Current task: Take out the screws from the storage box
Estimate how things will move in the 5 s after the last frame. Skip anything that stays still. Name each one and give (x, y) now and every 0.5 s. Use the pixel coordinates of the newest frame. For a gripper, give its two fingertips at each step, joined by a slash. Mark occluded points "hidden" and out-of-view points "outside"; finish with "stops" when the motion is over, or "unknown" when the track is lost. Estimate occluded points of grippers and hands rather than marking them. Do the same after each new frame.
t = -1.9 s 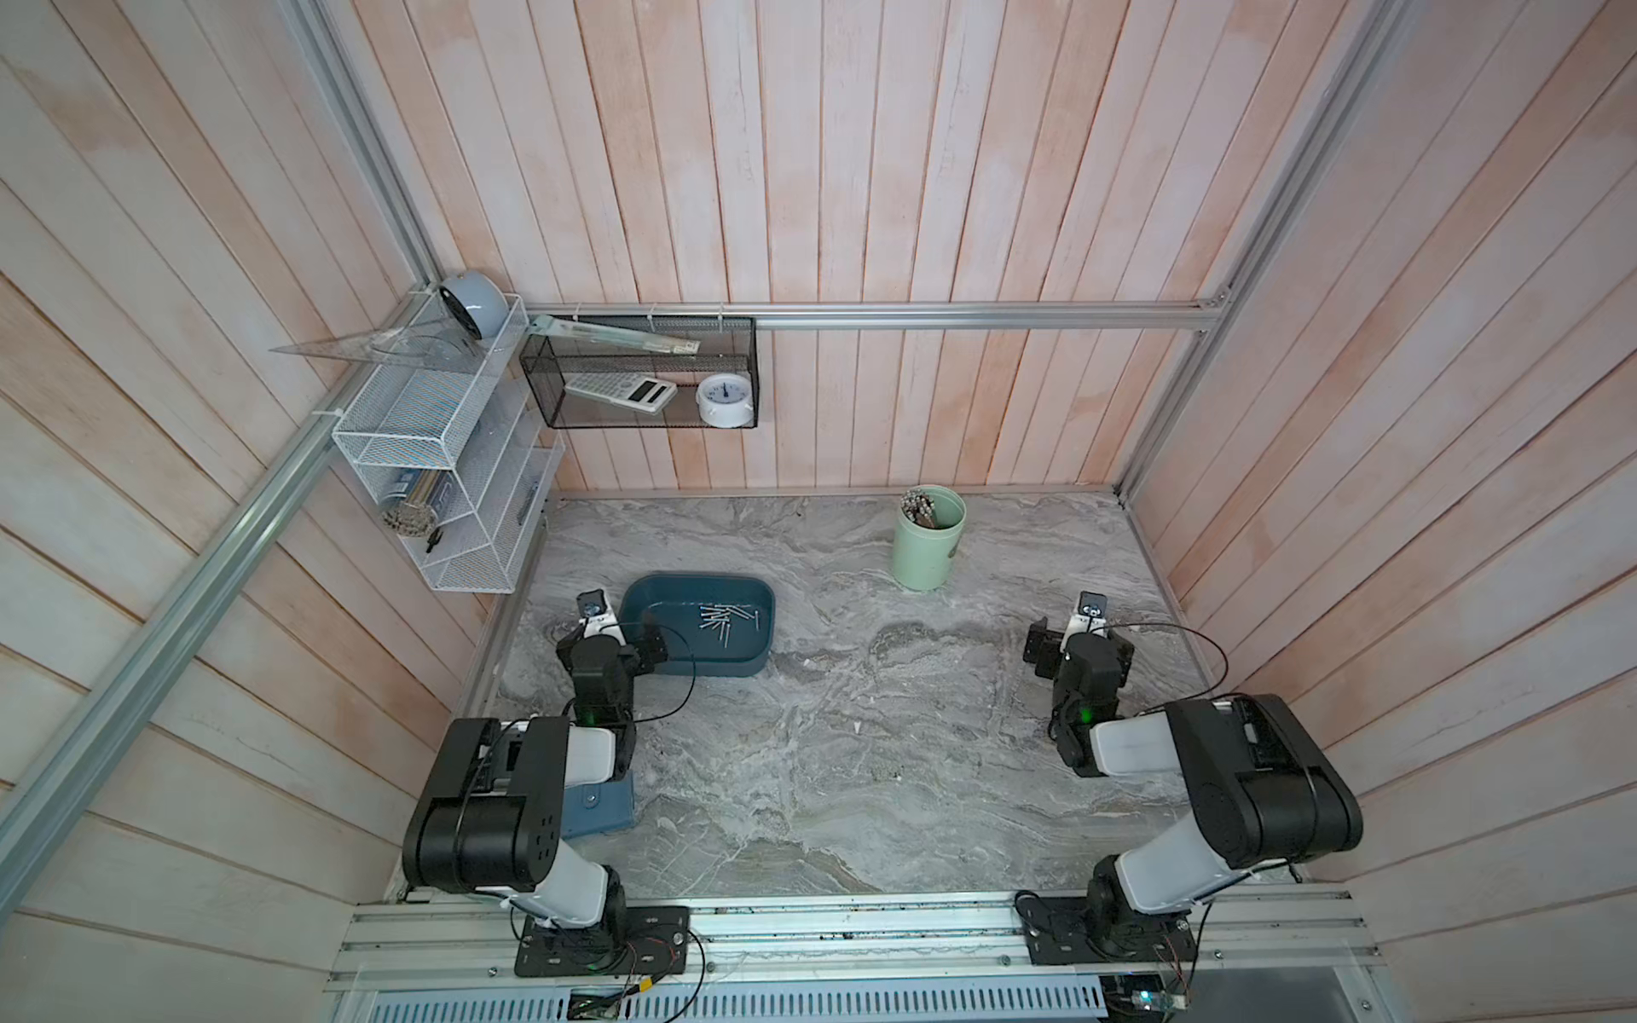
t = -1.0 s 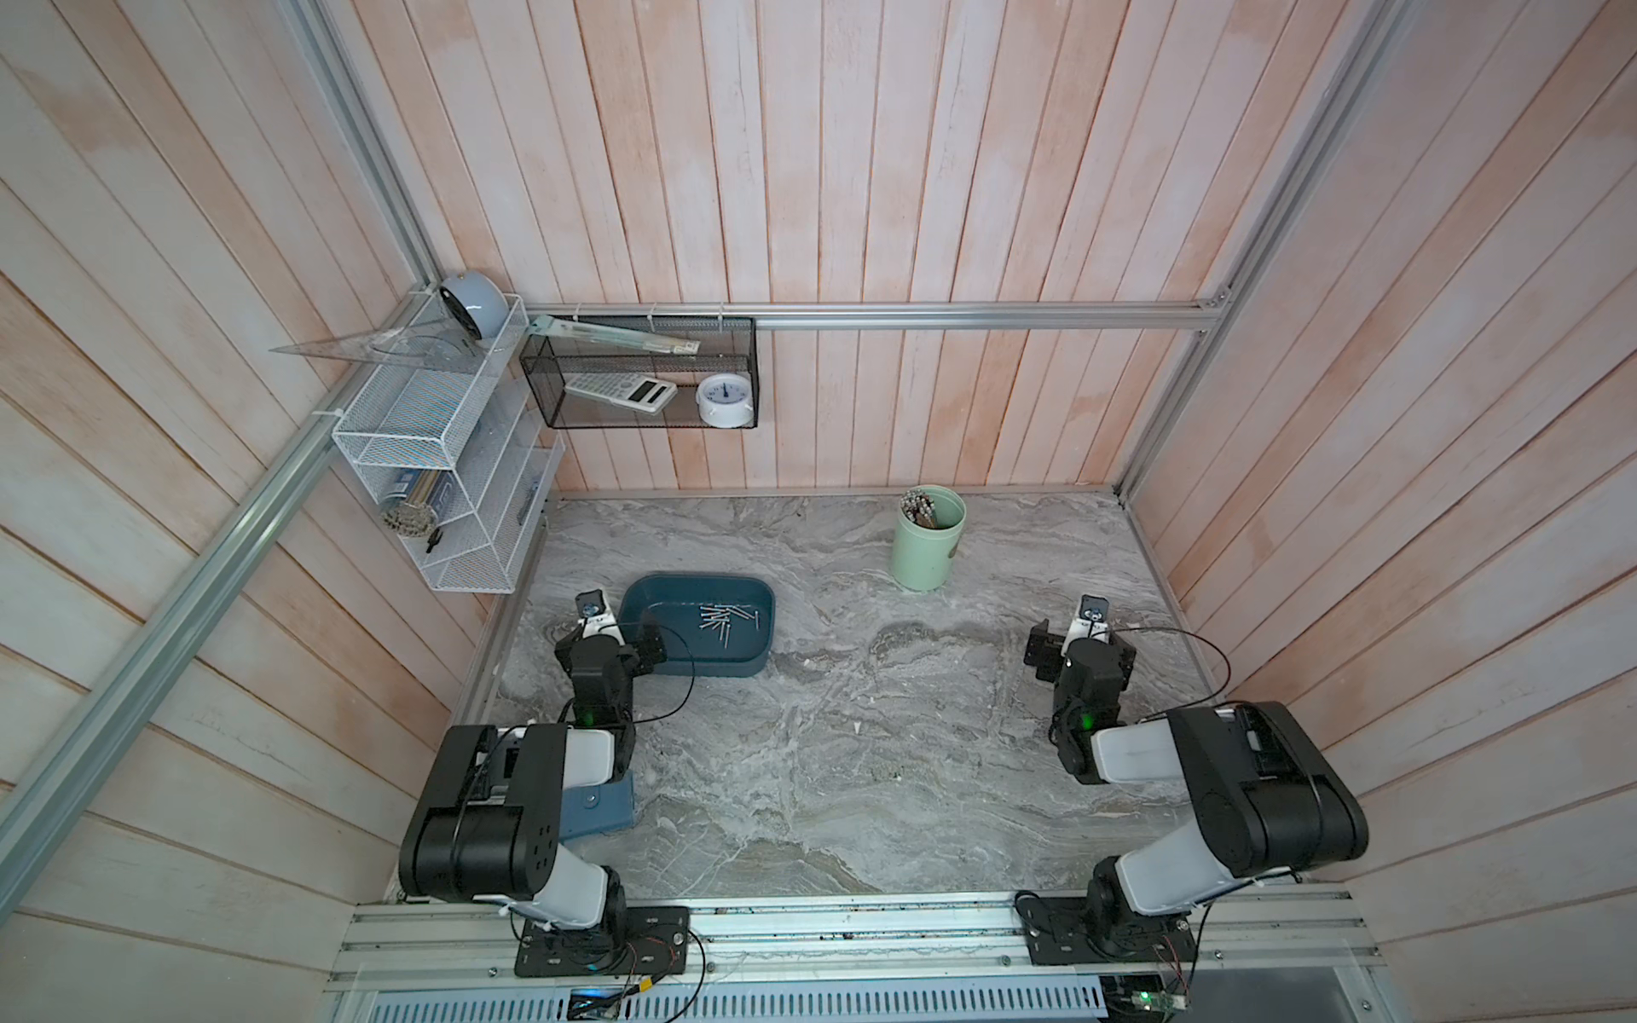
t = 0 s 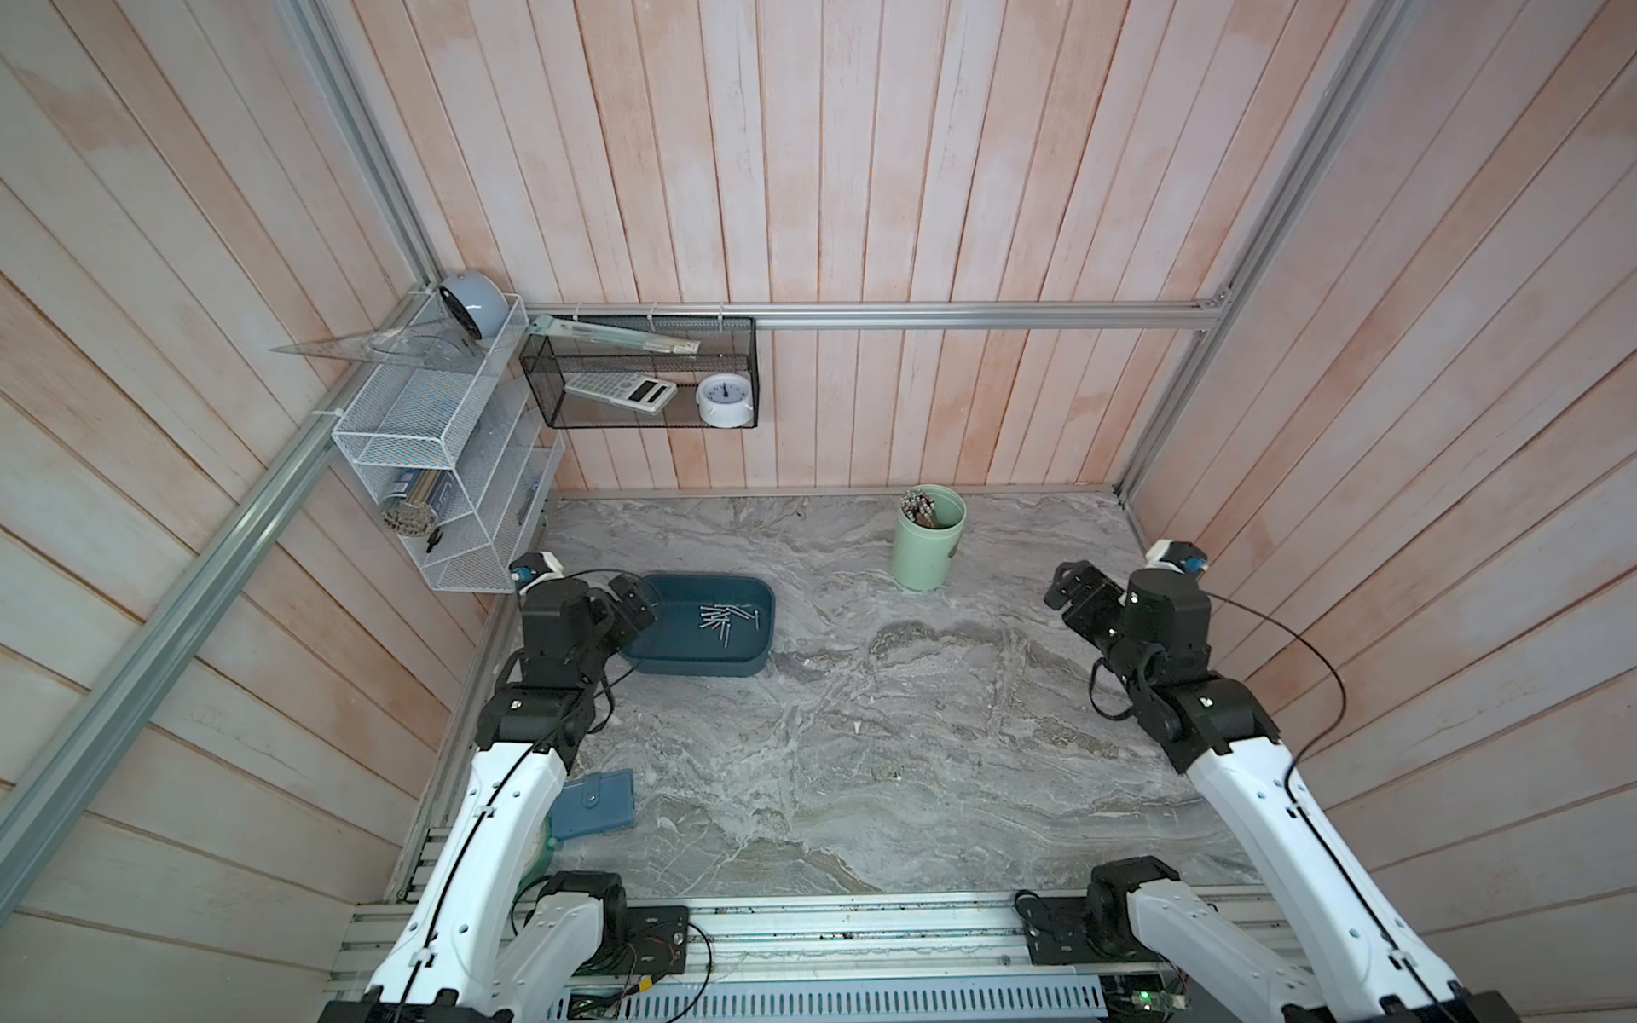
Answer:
teal storage box: (696, 624) (696, 624) (696, 624) (696, 624) (695, 624) (694, 627) (700, 645) (754, 691) (795, 706) stops
silver screw: (732, 611) (732, 611) (732, 611) (732, 611) (731, 611) (730, 614) (734, 630) (783, 668) (806, 681) stops
silver screw: (716, 616) (716, 616) (716, 616) (716, 616) (716, 616) (714, 619) (718, 635) (757, 680) (763, 694) stops
silver screw: (724, 614) (724, 614) (724, 614) (724, 614) (723, 614) (722, 617) (726, 632) (770, 673) (783, 688) stops
robot's left gripper: (578, 622)/(635, 584) (582, 646)/(643, 610) (582, 652)/(643, 616) (584, 655)/(644, 619) (582, 658)/(642, 621) (576, 660)/(637, 622) (570, 661)/(630, 622) (572, 661)/(632, 622) (608, 654)/(664, 622) (672, 663)/(730, 647) (674, 684)/(734, 674)
robot's right gripper: (1060, 566)/(1111, 606) (828, 561)/(886, 571) (764, 582)/(806, 584) (753, 616)/(782, 616) (760, 620)/(775, 620) (765, 623)/(770, 623) (772, 630)/(778, 630) (828, 657)/(833, 657) (889, 691)/(895, 691) (887, 705)/(893, 705) (896, 691)/(919, 691)

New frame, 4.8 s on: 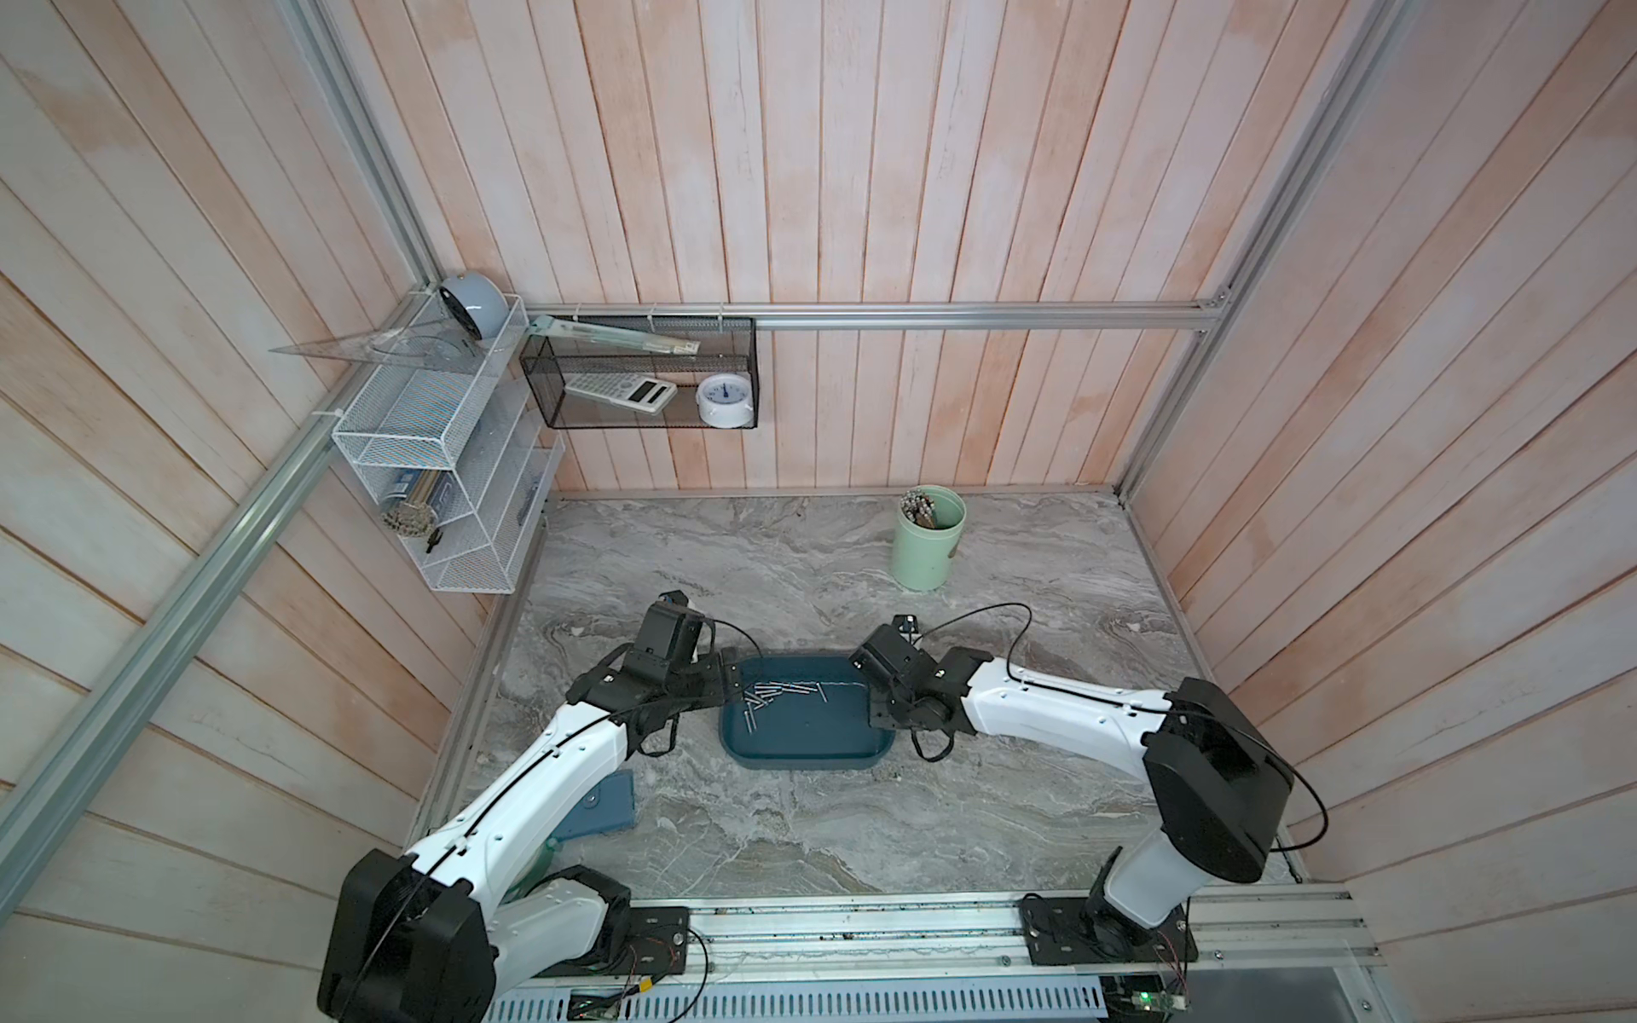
silver screw: (811, 683) (813, 683) (816, 683) (816, 683) (816, 683) (816, 683) (816, 683) (818, 683) (828, 682) (857, 678) (944, 684)
robot's right gripper: (884, 703)/(902, 704) (930, 639)/(957, 643) (861, 641)/(882, 642) (821, 687)/(835, 683) (821, 698)/(835, 694) (824, 702)/(836, 698) (820, 696)/(829, 693) (821, 695)/(825, 694) (825, 681)/(830, 680) (853, 661)/(857, 659) (951, 668)/(955, 667)

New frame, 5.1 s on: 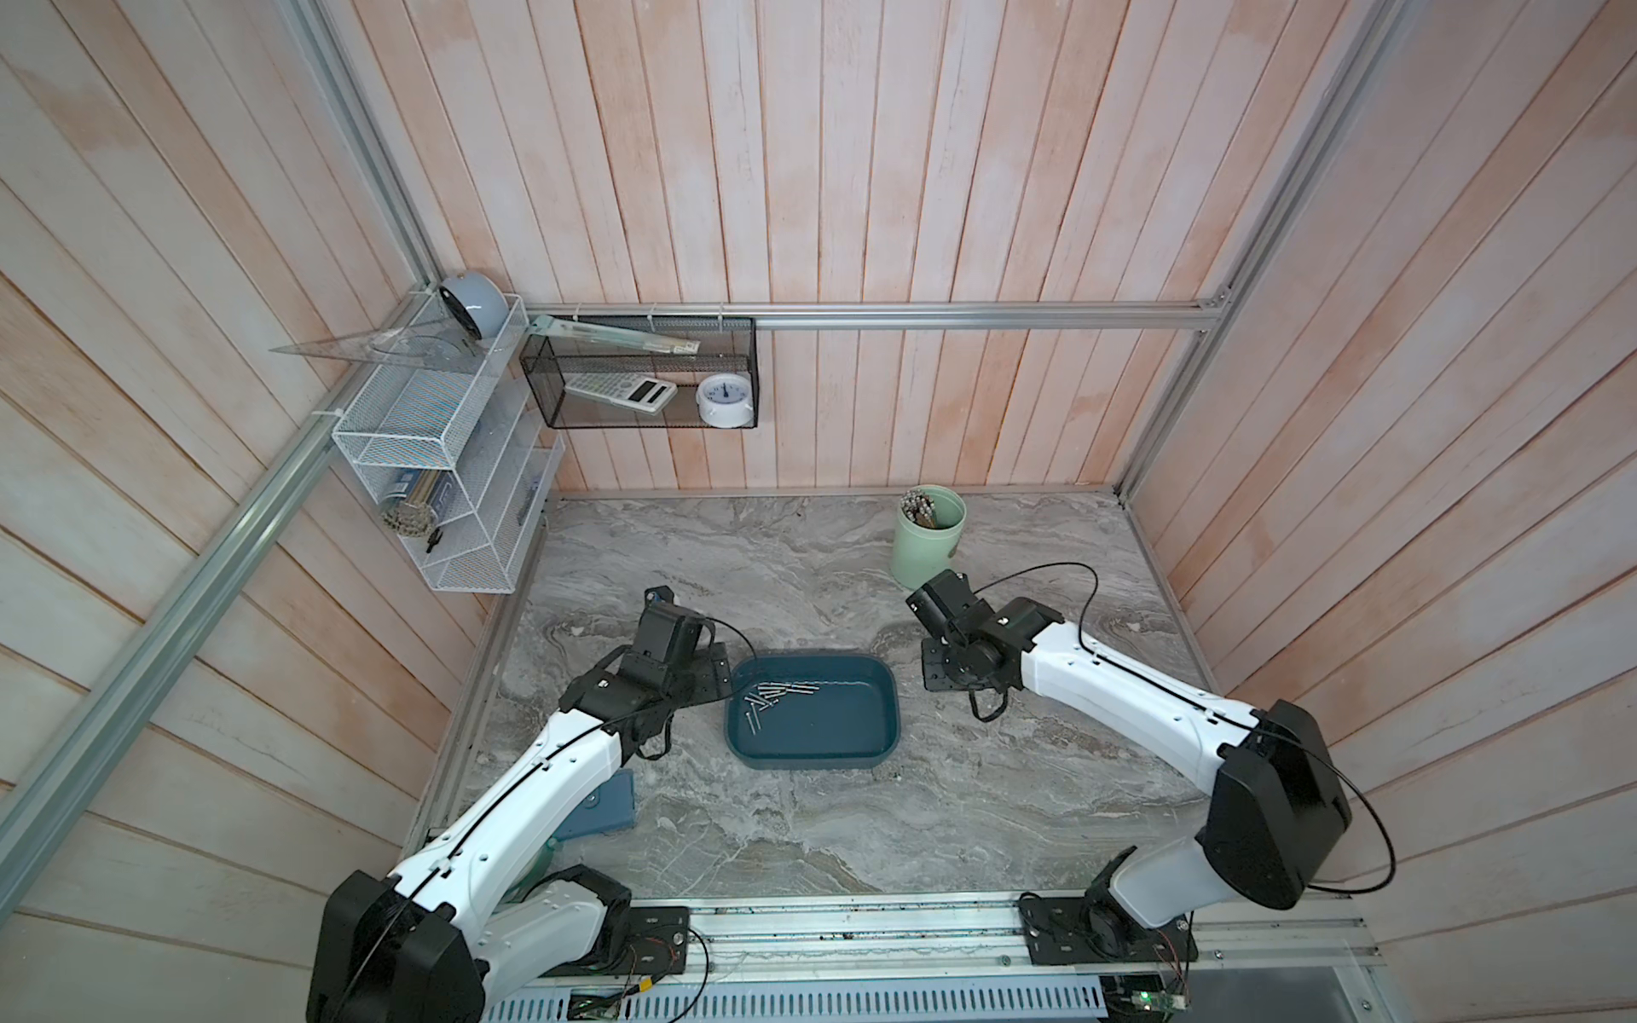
robot's left gripper: (663, 674)/(722, 663) (663, 675)/(722, 664) (663, 675)/(722, 664) (660, 674)/(719, 663) (656, 672)/(715, 661) (649, 669)/(710, 657) (634, 661)/(697, 648) stops
robot's right gripper: (949, 669)/(953, 669) (940, 698)/(944, 698) (937, 704)/(943, 704) (931, 691)/(947, 690) (971, 611)/(1037, 626) (950, 620)/(1004, 635) (782, 675)/(827, 657) (769, 695)/(796, 684) (762, 712)/(778, 706) (764, 713)/(769, 710) (781, 698)/(787, 695)

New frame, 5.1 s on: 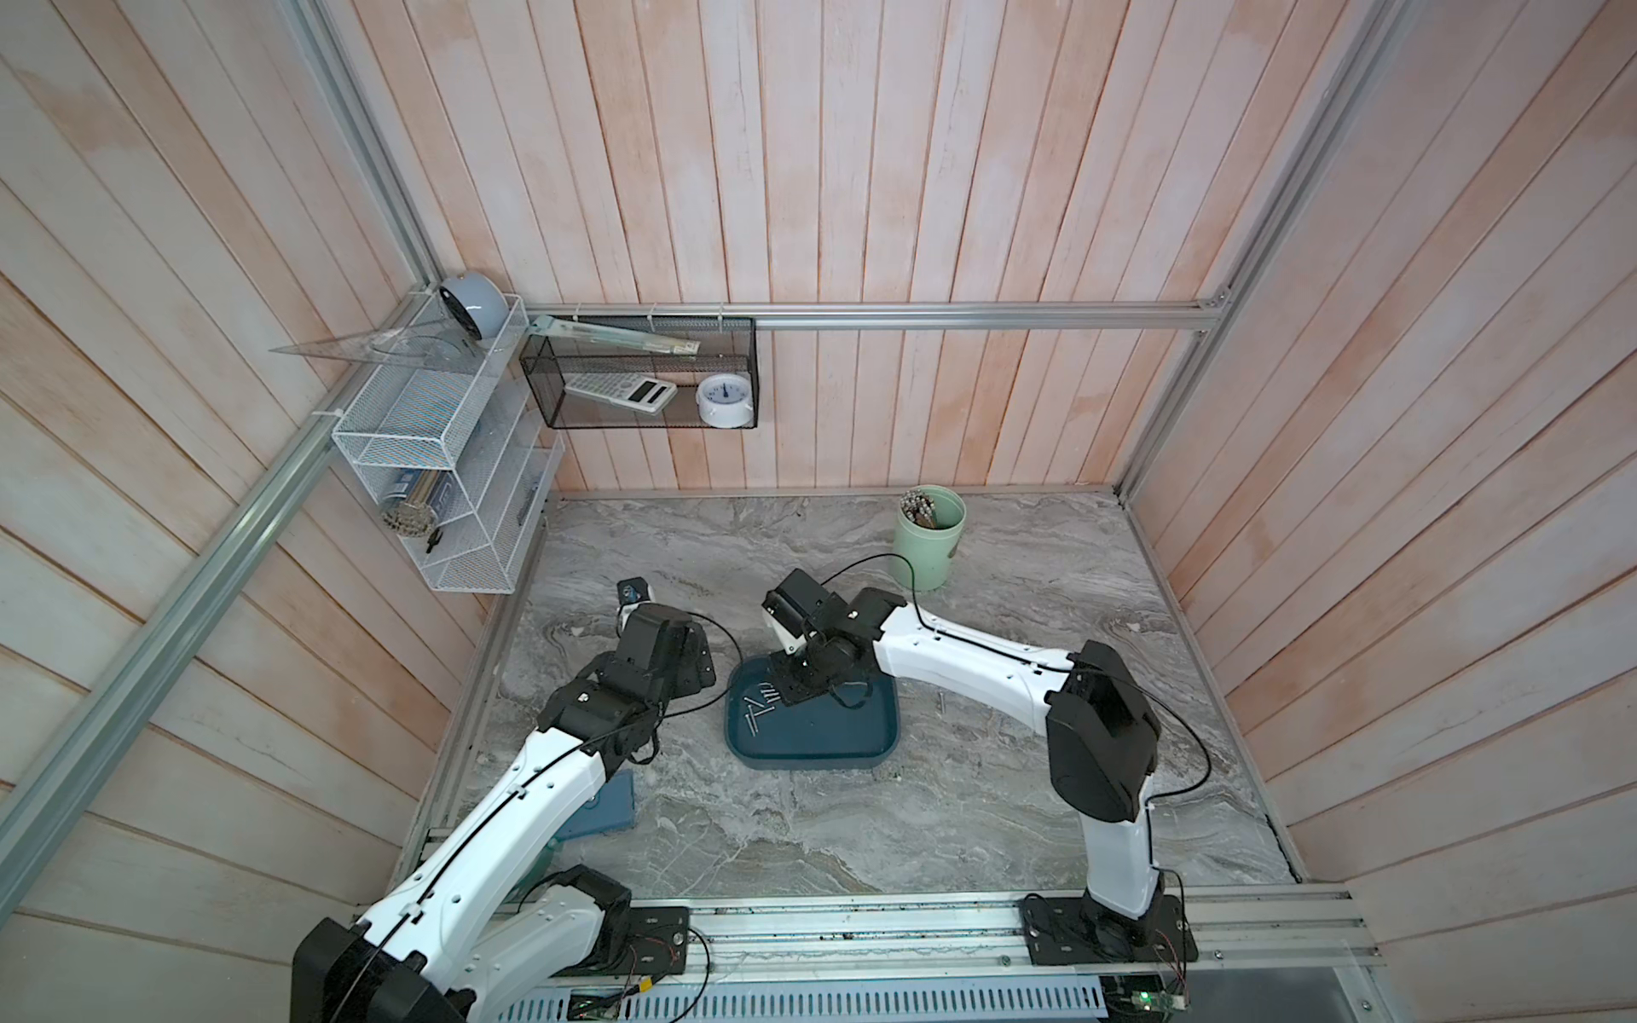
robot's right gripper: (781, 690)/(787, 688) (835, 669)/(842, 669) (1003, 650)/(1010, 652) (975, 686)/(981, 688) (964, 710)/(970, 711) (953, 707)/(959, 709) (949, 708)/(955, 709) (945, 707)/(957, 709) (949, 698)/(958, 700) (951, 686)/(963, 688) (965, 744)/(982, 749)

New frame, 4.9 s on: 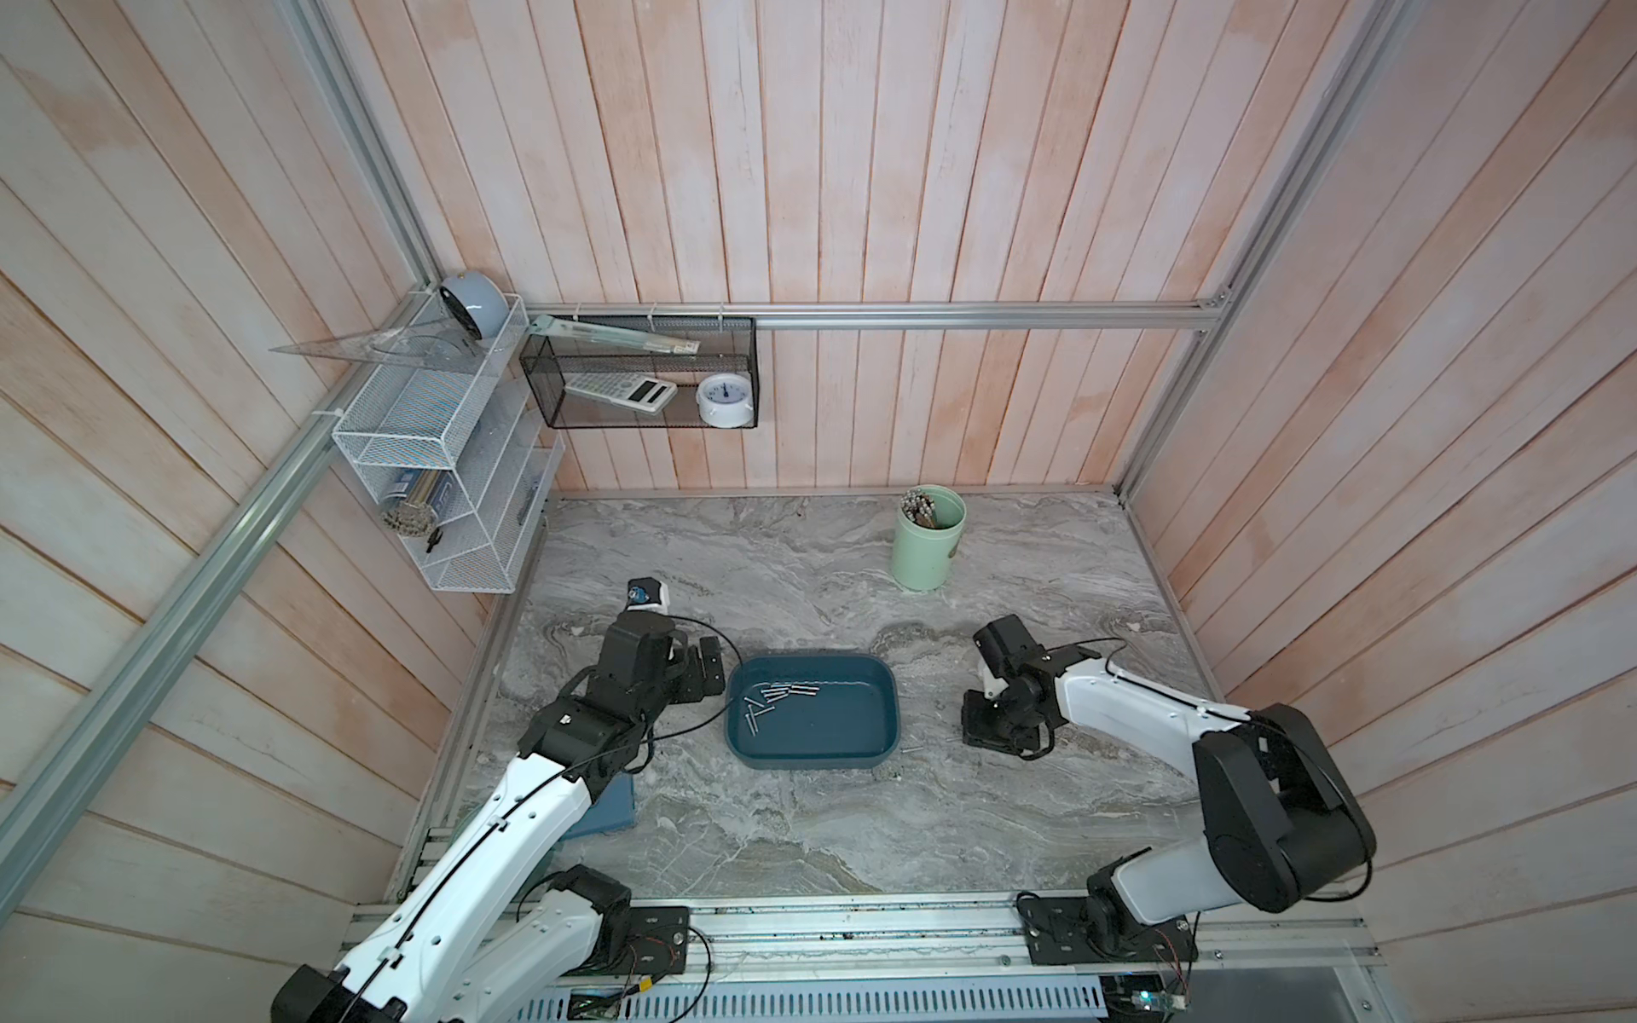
robot's left gripper: (649, 652)/(717, 646) (649, 653)/(717, 646) (649, 653)/(717, 647) (645, 652)/(714, 645) (643, 650)/(712, 642) (638, 649)/(707, 641) (636, 649)/(706, 640) (665, 671)/(728, 662) stops
robot's right gripper: (965, 740)/(981, 744) (958, 744)/(975, 748) (958, 739)/(970, 742) (987, 664)/(999, 666) (975, 620)/(1032, 637) (831, 649)/(863, 637) (793, 672)/(811, 661) (803, 694)/(816, 685) (802, 700)/(815, 692) (797, 703)/(807, 696) (783, 705)/(797, 695)

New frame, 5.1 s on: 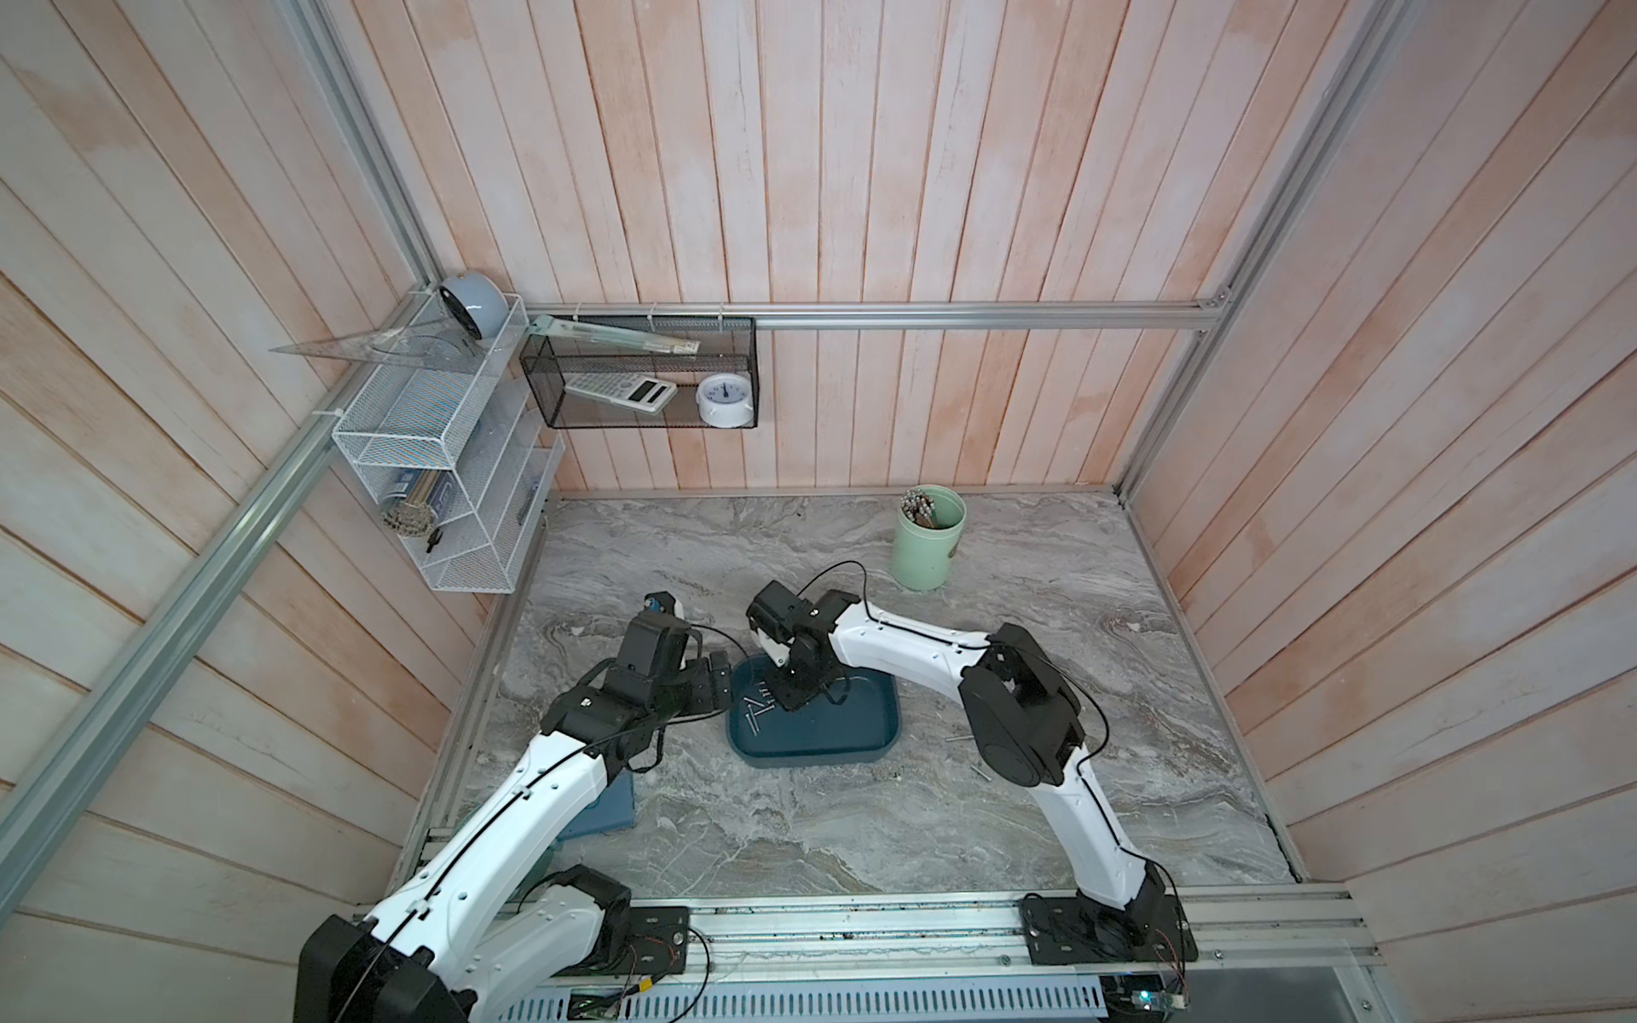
robot's right gripper: (782, 703)/(796, 695) (788, 700)/(791, 698) (791, 689)/(794, 686) (809, 677)/(813, 675) (916, 653)/(920, 652) (943, 678)/(947, 677) (937, 705)/(941, 705) (933, 706)/(942, 705) (936, 698)/(950, 697) (923, 660)/(945, 660) (793, 686)/(821, 674)

